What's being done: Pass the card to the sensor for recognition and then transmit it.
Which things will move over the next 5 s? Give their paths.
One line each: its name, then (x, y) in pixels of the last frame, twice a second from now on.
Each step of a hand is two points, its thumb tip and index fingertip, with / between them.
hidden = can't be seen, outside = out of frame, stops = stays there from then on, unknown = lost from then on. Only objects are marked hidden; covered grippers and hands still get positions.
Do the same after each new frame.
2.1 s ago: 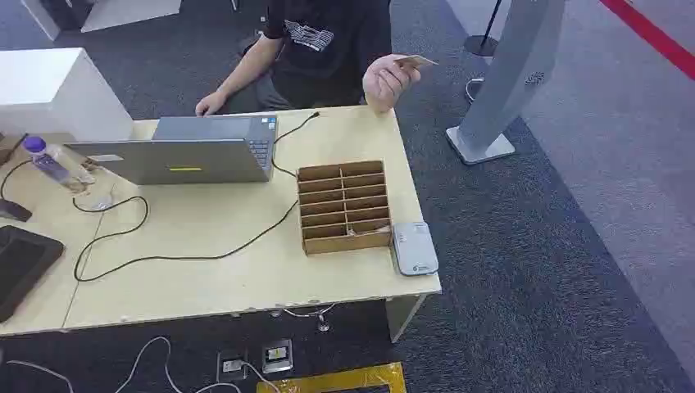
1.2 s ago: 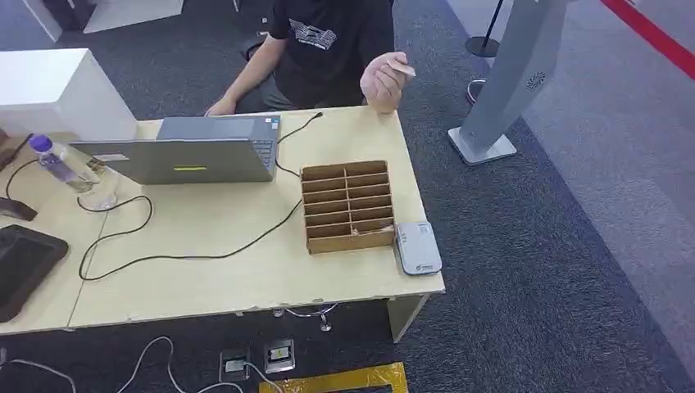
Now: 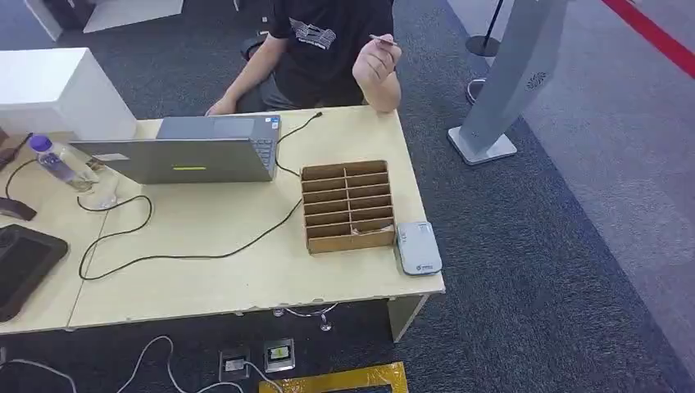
tan printed card: (383, 40) (372, 46) (361, 51) (392, 73) (434, 101) (446, 103) (451, 121) (459, 160) (464, 194) (448, 218) (439, 226)
grey robot hand: outside outside (515, 56)/(506, 10) (487, 77)/(474, 30) (460, 100)/(445, 55) (453, 103)/(447, 76) (457, 124)/(456, 109) (466, 161)/(462, 149) (470, 194)/(468, 180) (454, 218)/(453, 205) (443, 227)/(442, 214)
human hand on the right: (388, 38)/(395, 48) (379, 42)/(384, 52) (370, 46)/(374, 57) (397, 68)/(401, 78) (432, 93)/(438, 103) (441, 93)/(447, 103) (391, 58)/(393, 64) (309, 7)/(305, 8) (296, 0)/(293, 0) stops

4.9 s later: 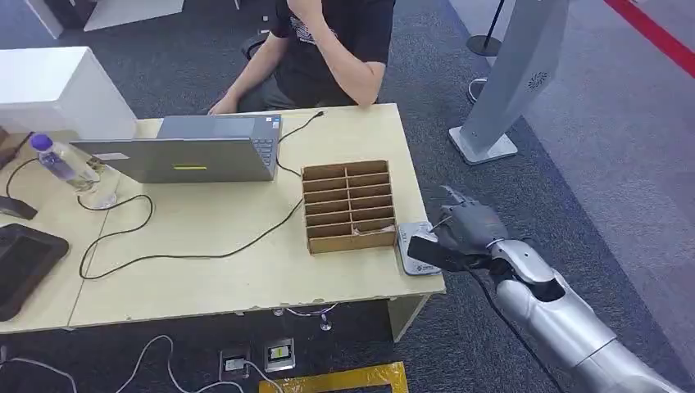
tan printed card: (440, 224) (433, 235) (427, 246) (417, 258) (417, 257) (422, 252) (428, 246) (433, 242) (434, 243) (431, 210) (424, 138)
grey robot hand: (444, 225)/(444, 212) (437, 238)/(435, 225) (429, 250)/(426, 238) (418, 262)/(413, 251) (418, 260)/(412, 250) (424, 255)/(418, 245) (431, 250)/(424, 240) (437, 247)/(429, 236) (438, 247)/(430, 236) (437, 214)/(431, 202) (432, 140)/(428, 124)
human hand on the right: (292, 0)/(289, 0) (294, 3)/(291, 6) (296, 6)/(294, 13) (296, 6)/(293, 13) (296, 5)/(292, 12) (296, 4)/(292, 12) (296, 4)/(291, 11) (295, 3)/(291, 11) (294, 3)/(290, 11) (295, 3)/(290, 10) (310, 17)/(309, 28)

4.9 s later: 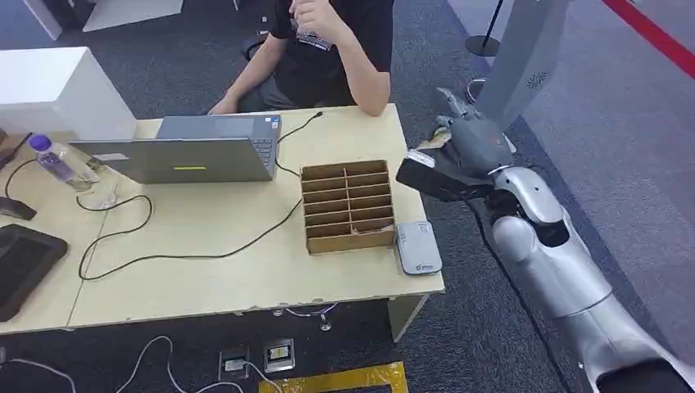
tan printed card: (432, 142) (392, 122) (373, 130) (357, 117) (330, 117) (325, 129) (320, 140) stops
grey robot hand: (440, 144)/(437, 128) (399, 125)/(392, 110) (382, 137)/(376, 119) (388, 145)/(380, 107) (416, 156)/(414, 108) (422, 191)/(422, 140) (428, 226)/(430, 172) (403, 243)/(416, 191) (391, 251)/(400, 196) (386, 254)/(390, 197) (381, 255)/(382, 198)
human hand on the left: (221, 115)/(208, 117) (221, 115)/(208, 117) (221, 115)/(208, 117) (221, 115)/(208, 117) (220, 115)/(207, 118) (225, 117)/(212, 120) (229, 118)/(217, 122) (236, 119)/(224, 124) (238, 120)/(226, 125) (222, 116)/(210, 119) (207, 112)/(197, 114)
human hand on the right: (296, 0)/(291, 9) (364, 87)/(380, 106) (366, 112)/(375, 128) (354, 110)/(358, 120) (329, 109)/(326, 118) (325, 122)/(321, 132) (320, 135)/(316, 145) stops

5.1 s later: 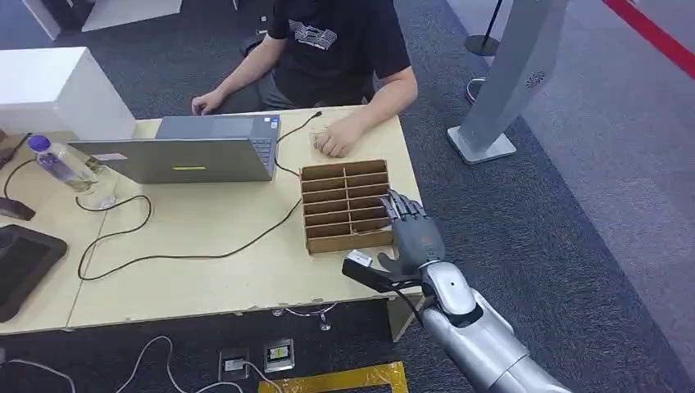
tan printed card: (320, 139) (320, 138) (321, 128) (316, 128) (316, 132) (319, 125) (315, 134) (312, 142) stops
pale thin card: (371, 230) (371, 230) (371, 230) (371, 230) (369, 231) (367, 238) (383, 180) (400, 123) (412, 98) (405, 103) (355, 110)
grey robot hand: (380, 255)/(381, 199) (378, 257)/(377, 200) (369, 262)/(368, 204) (365, 263)/(363, 206) (362, 244)/(362, 227) (364, 245)/(362, 232) (382, 188)/(378, 175) (400, 130)/(394, 117) (410, 106)/(407, 91) (406, 112)/(403, 97) (405, 137)/(408, 87)
human hand on the right: (323, 134)/(317, 144) (318, 134)/(316, 143) (318, 119)/(315, 127) (320, 115)/(321, 125) (321, 126)/(316, 136) (324, 122)/(316, 139) (323, 129)/(317, 142) (321, 137)/(318, 145) (371, 73)/(399, 92) (380, 85)/(402, 100) (351, 101)/(356, 110)

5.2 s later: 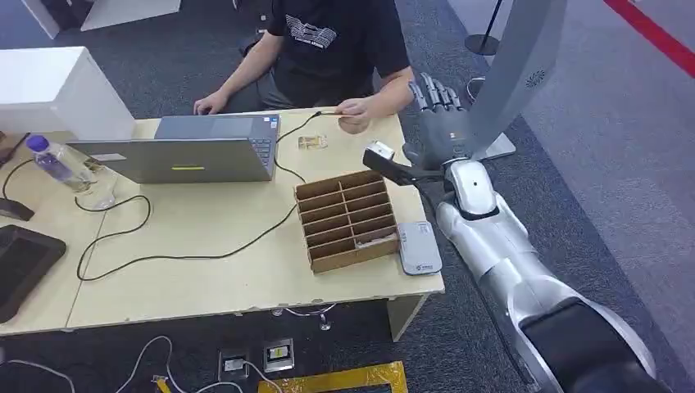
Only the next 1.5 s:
pale thin card: (335, 113) (326, 141) stops
grey robot hand: (405, 148)/(410, 82) (463, 113)/(483, 49) outside outside
human hand on the right: (339, 107)/(338, 114) (329, 130)/(325, 137) stops

